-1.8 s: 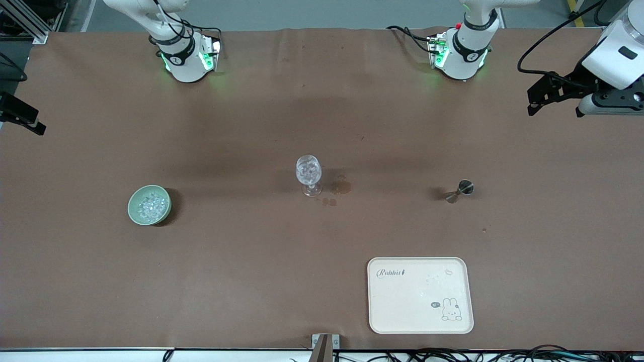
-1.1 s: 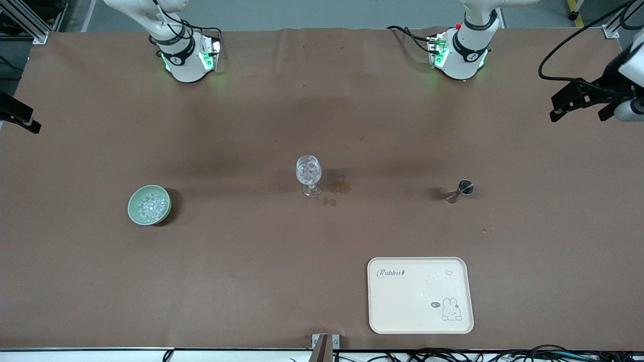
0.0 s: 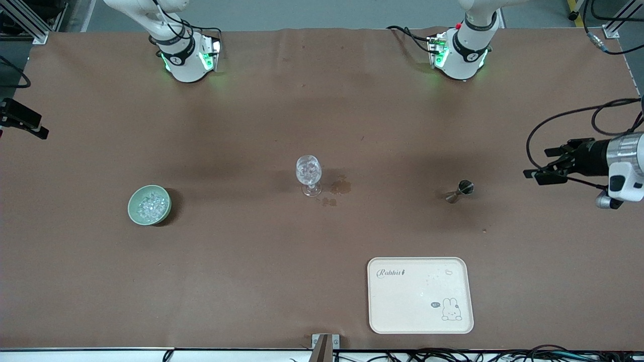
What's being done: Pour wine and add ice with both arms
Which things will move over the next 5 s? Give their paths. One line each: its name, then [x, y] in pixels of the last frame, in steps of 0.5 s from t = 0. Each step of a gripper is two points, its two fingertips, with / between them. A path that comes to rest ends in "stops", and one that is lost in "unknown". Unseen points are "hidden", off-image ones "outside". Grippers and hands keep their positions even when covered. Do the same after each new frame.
metal jigger: [460, 191] [460, 191] [460, 191] [460, 191] [460, 191] [460, 191] [460, 191] [457, 191] [438, 190] [400, 188] [362, 181]
robot's left gripper: [525, 174]/[544, 154] [505, 192]/[516, 169] [492, 200]/[497, 176] [476, 202]/[479, 180] [460, 200]/[464, 181] [454, 198]/[457, 183] [453, 196]/[454, 186] [452, 195]/[453, 190] [431, 195]/[432, 189] [395, 200]/[396, 194] [358, 188]/[360, 182]
robot's right gripper: [3, 136]/[46, 135] [3, 136]/[46, 136] [3, 136]/[46, 136] [3, 136]/[46, 136] [4, 136]/[46, 136] [5, 136]/[47, 136] [16, 141]/[59, 140] [60, 174]/[97, 173] [99, 199]/[128, 200] [117, 210]/[141, 211] [130, 210]/[149, 212]

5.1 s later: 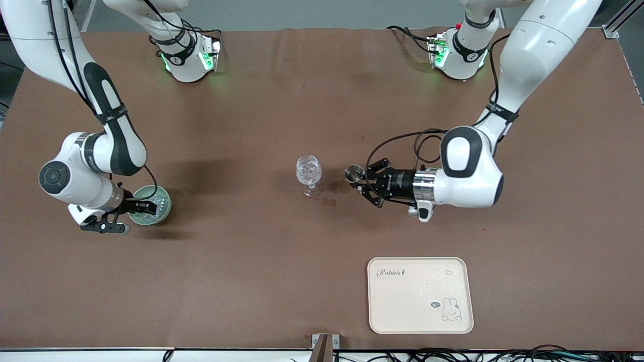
metal jigger: [353, 177] [334, 167] [323, 163] [318, 161] stops
clear ice cube: [152, 204] [152, 204] [152, 204] [152, 204] [152, 204] [152, 204] [144, 203] [121, 192] [91, 170] [74, 156] [72, 155]
robot's left gripper: [351, 184]/[352, 178] [338, 175]/[339, 168] [331, 172]/[332, 165] stops
robot's right gripper: [134, 210]/[153, 211] [138, 206]/[155, 207] [142, 206]/[148, 206] [140, 206]/[150, 206] [140, 205]/[150, 206] [142, 203]/[152, 204] [143, 204]/[149, 205] [109, 191]/[116, 192] [77, 166]/[86, 166] [70, 152]/[79, 152] [70, 150]/[79, 151]

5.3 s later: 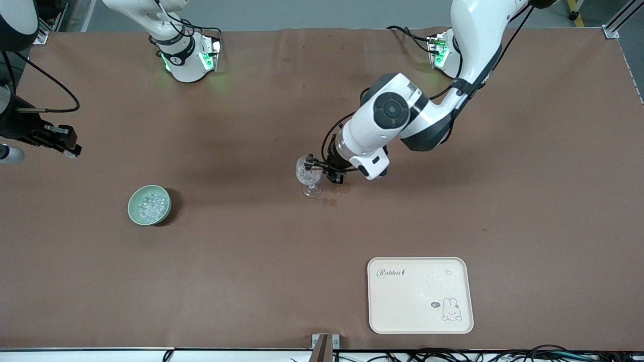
metal jigger: [313, 163] [334, 181] [375, 218] [417, 248] [433, 261] [439, 270] [444, 277] stops
clear ice cube: [71, 154] [77, 154] [119, 153] [212, 156] hidden hidden hidden hidden [309, 171] stops
robot's left gripper: [326, 172]/[326, 165] [336, 186]/[336, 178] [376, 227]/[375, 219] [417, 259]/[415, 251] [431, 274]/[429, 267] [438, 285]/[434, 278] [438, 285]/[435, 278] [437, 283]/[433, 277] [440, 287]/[433, 274] [459, 295]/[444, 267] [479, 271]/[478, 243]
robot's right gripper: [70, 150]/[79, 151] [71, 151]/[80, 151] [106, 149]/[115, 149] [210, 154]/[218, 154] [279, 158]/[287, 159] [304, 163]/[311, 163] [302, 164]/[311, 164] [290, 163]/[321, 163] [232, 181]/[267, 185] [140, 174]/[176, 178] [66, 151]/[104, 158]

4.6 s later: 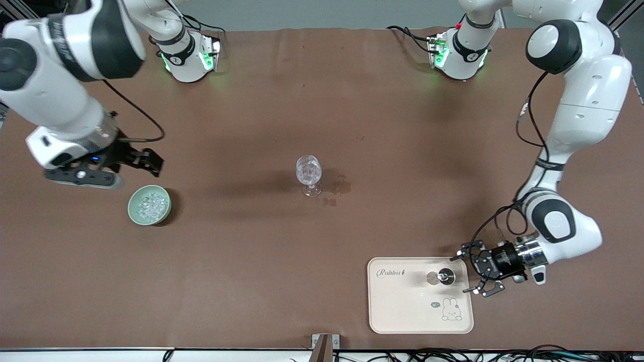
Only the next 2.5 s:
robot's left gripper: [465, 291]/[452, 262] [481, 265]/[484, 237] [495, 239]/[511, 216] [514, 199]/[546, 185] [517, 160]/[560, 155] [525, 125]/[568, 122]
robot's right gripper: [119, 169]/[156, 173] [53, 144]/[91, 150] [10, 126]/[54, 130] [33, 136]/[75, 135] stops

